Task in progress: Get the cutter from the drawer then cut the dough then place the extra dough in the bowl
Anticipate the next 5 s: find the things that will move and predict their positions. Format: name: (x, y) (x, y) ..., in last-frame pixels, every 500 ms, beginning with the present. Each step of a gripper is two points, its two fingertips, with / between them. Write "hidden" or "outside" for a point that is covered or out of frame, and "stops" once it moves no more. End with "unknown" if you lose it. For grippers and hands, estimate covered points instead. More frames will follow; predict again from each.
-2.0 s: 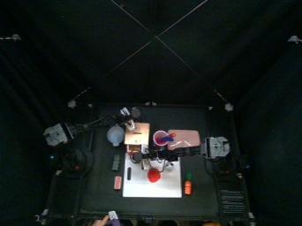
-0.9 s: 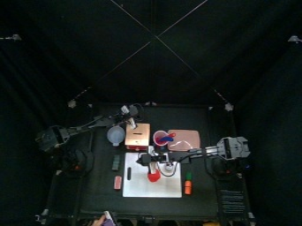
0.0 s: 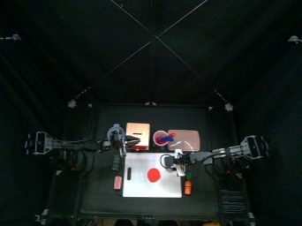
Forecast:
round metal cutter: (169, 167) (169, 166) (157, 172) (155, 173) (153, 174) (153, 174) (152, 175) (149, 177) (146, 180) hidden hidden
left gripper: (141, 141)/(141, 139) (143, 152)/(143, 151) (143, 156)/(143, 155) (143, 156)/(143, 155) (143, 157)/(143, 155) (143, 157)/(143, 155) (143, 157)/(143, 155) (143, 161)/(143, 156) (143, 164)/(144, 156) (143, 163)/(143, 155) (142, 162)/(142, 154)
right gripper: (168, 164)/(168, 169) (168, 165)/(168, 167) (156, 170)/(157, 172) (154, 171)/(155, 173) (153, 173)/(153, 175) (153, 173)/(153, 175) (152, 173)/(153, 175) (150, 174)/(151, 177) (149, 176)/(150, 178) stops

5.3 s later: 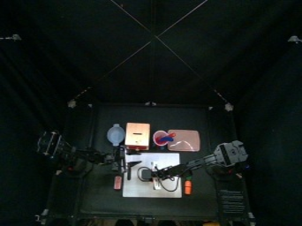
left gripper: (142, 161)/(142, 154) (142, 161)/(142, 154) (143, 161)/(142, 153) (143, 161)/(142, 153) (143, 160)/(142, 153) (143, 160)/(142, 153) (143, 160)/(142, 152) (143, 160)/(142, 152) (148, 170)/(148, 162) (147, 176)/(147, 167) (149, 178)/(150, 170)
right gripper: (147, 176)/(147, 178) (150, 175)/(150, 177) (153, 174)/(153, 176) (153, 174)/(153, 176) (153, 174)/(153, 176) (153, 172)/(154, 177) (154, 171)/(155, 178) (153, 170)/(155, 178) (153, 168)/(155, 176) (154, 167)/(155, 175) (155, 169)/(156, 178)

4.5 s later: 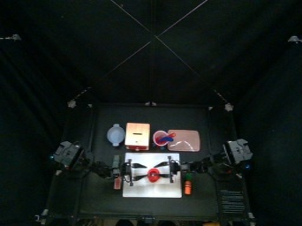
left gripper: (147, 176)/(147, 167) (149, 178)/(150, 170) stops
right gripper: (154, 167)/(155, 175) (155, 169)/(156, 178) (154, 171)/(155, 179) stops

